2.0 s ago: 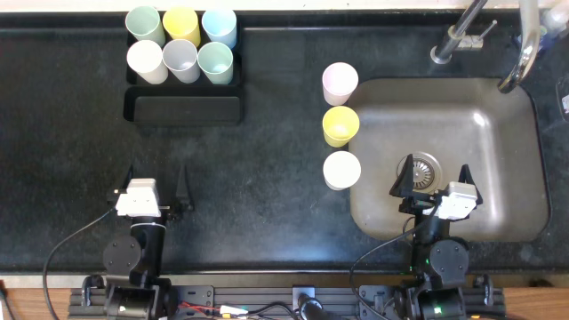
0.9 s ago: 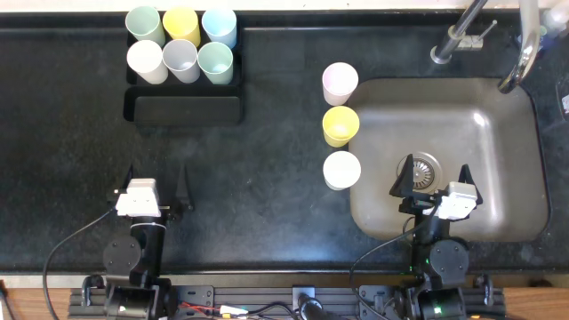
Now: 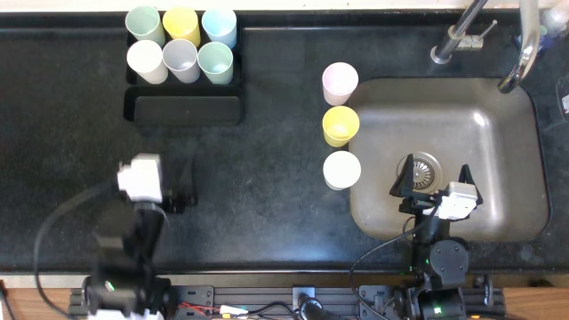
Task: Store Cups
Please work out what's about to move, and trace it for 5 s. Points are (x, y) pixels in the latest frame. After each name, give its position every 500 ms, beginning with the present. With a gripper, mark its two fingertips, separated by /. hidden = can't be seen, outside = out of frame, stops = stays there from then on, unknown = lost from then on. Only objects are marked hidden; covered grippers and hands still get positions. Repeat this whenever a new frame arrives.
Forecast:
pink cup: (340, 84) (340, 84) (340, 84) (340, 84) (340, 84) (332, 80) (284, 42) (164, 80) (136, 92) (139, 96) (142, 98)
left gripper: (142, 151)/(193, 155) (235, 12)/(274, 21) (301, 63)/(334, 72) (303, 73)/(334, 81) (303, 80)/(333, 87) (316, 83)/(319, 84) (266, 45)/(269, 45) (152, 85)/(155, 84) (125, 98)/(128, 97) (127, 102)/(131, 100) (131, 105)/(134, 103)

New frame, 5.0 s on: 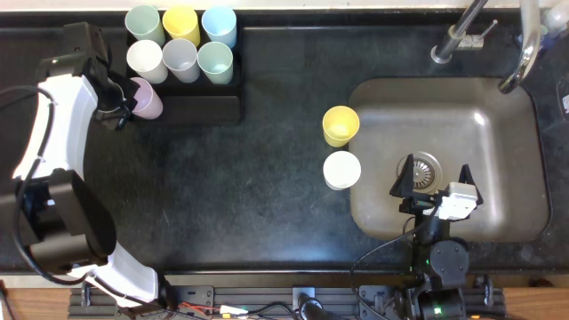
yellow cup: (340, 126) (340, 126) (340, 126) (340, 126) (340, 126) (336, 123) (288, 105) (176, 83) (174, 85) (178, 93) (178, 96)
left gripper: (131, 105)/(134, 103) (122, 116)/(146, 95) (244, 105)/(274, 111) (305, 110)/(335, 124) (314, 125)/(337, 133) (321, 129)/(324, 130) (274, 112)/(277, 112) (163, 91)/(167, 90) (163, 92)/(166, 91) (166, 101)/(171, 98) (162, 109)/(177, 97)

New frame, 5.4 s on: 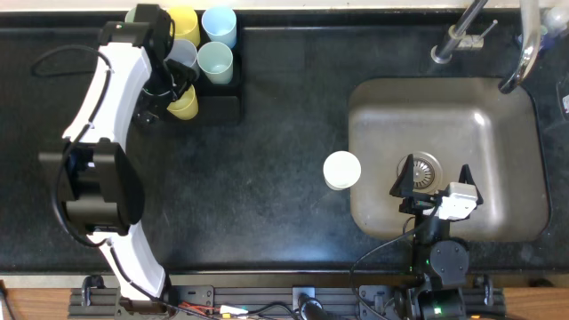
left gripper: (159, 116)/(182, 96) (191, 116)/(226, 92) (108, 87)/(155, 110) (115, 117)/(163, 130) (122, 147)/(172, 151) (126, 165)/(177, 163) stops
right gripper: (410, 154)/(466, 164) (410, 154)/(466, 164) (410, 154)/(466, 164) (410, 154)/(466, 164) (410, 154)/(466, 164) (410, 154)/(466, 164) (410, 154)/(466, 164) (414, 156)/(472, 164) (376, 167)/(424, 159) (346, 172)/(381, 155) (344, 169)/(369, 155)

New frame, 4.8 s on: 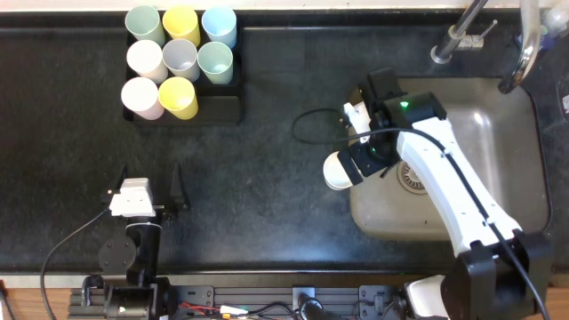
white cup: (341, 171) (340, 171) (338, 172) (293, 138) (247, 104) (227, 93) (223, 96) (219, 100) stops
right gripper: (342, 170)/(373, 154) (346, 167)/(363, 158) (349, 164)/(353, 162) (303, 130)/(307, 128) (257, 97)/(260, 94) (234, 88)/(242, 82) (228, 95)/(241, 85) (221, 102)/(241, 88) (270, 83)/(302, 68) (357, 46)/(404, 32) (399, 88)/(455, 88)

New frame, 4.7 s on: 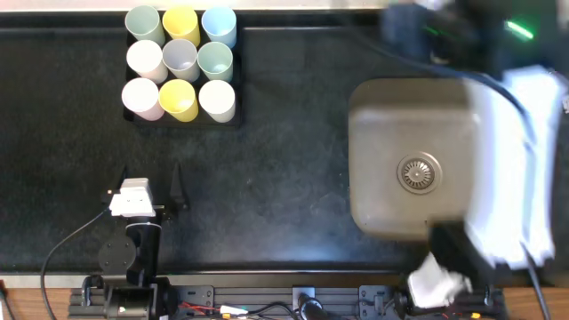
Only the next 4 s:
right gripper: (391, 31)/(445, 18) (405, 126)/(462, 135) (397, 158)/(454, 161) (408, 156)/(465, 163) (413, 156)/(469, 164) (408, 156)/(465, 162) stops

